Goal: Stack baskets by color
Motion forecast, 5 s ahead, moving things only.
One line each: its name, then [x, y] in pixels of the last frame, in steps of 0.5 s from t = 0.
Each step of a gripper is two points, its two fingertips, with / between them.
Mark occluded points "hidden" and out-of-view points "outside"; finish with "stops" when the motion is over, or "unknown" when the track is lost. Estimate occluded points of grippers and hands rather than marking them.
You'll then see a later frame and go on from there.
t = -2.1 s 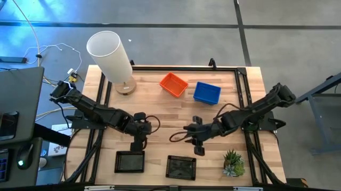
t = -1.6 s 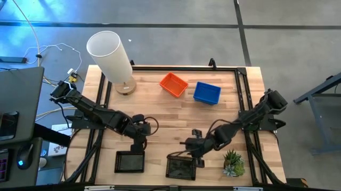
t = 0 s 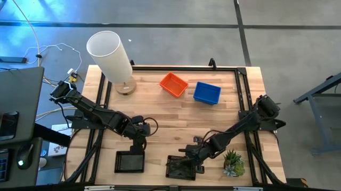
black mesh basket: [181, 168] [182, 165] [176, 163] [170, 156] [168, 153] [166, 152] [163, 152] [160, 154] [152, 159] [136, 161] [129, 159]
robot's left gripper: [146, 136]/[146, 142] [146, 136]/[146, 142] [150, 138]/[149, 143] [158, 141]/[157, 147] [161, 137]/[160, 143] [159, 137]/[158, 143] [158, 139]/[157, 140] [155, 143]/[155, 143] [146, 147]/[146, 147] [130, 150]/[130, 150] [120, 149]/[120, 149]
robot's right gripper: [191, 160]/[191, 157] [191, 159]/[191, 158] [184, 155]/[184, 155] [178, 146]/[178, 146] [175, 143]/[175, 143] [174, 142]/[174, 142] [172, 143]/[172, 143] [171, 144]/[171, 142] [170, 148]/[171, 143] stops

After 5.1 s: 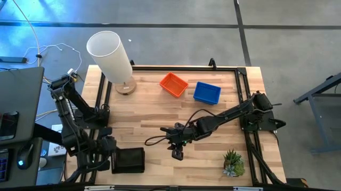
robot's left gripper: [120, 150]/[120, 150] [121, 153]/[121, 153] [121, 153]/[121, 153] [121, 153]/[121, 153] [121, 151]/[121, 155] [126, 150]/[124, 155] [130, 137]/[128, 142] [130, 127]/[128, 133] [130, 121]/[128, 126] stops
robot's right gripper: [168, 149]/[169, 144] [169, 149]/[169, 145] [169, 149]/[169, 145] [169, 149]/[169, 145] [169, 149]/[169, 145] [167, 149]/[167, 144] [170, 139]/[169, 133] [184, 119]/[184, 114] [203, 112]/[203, 107] [213, 112]/[213, 107] [214, 114]/[214, 109]

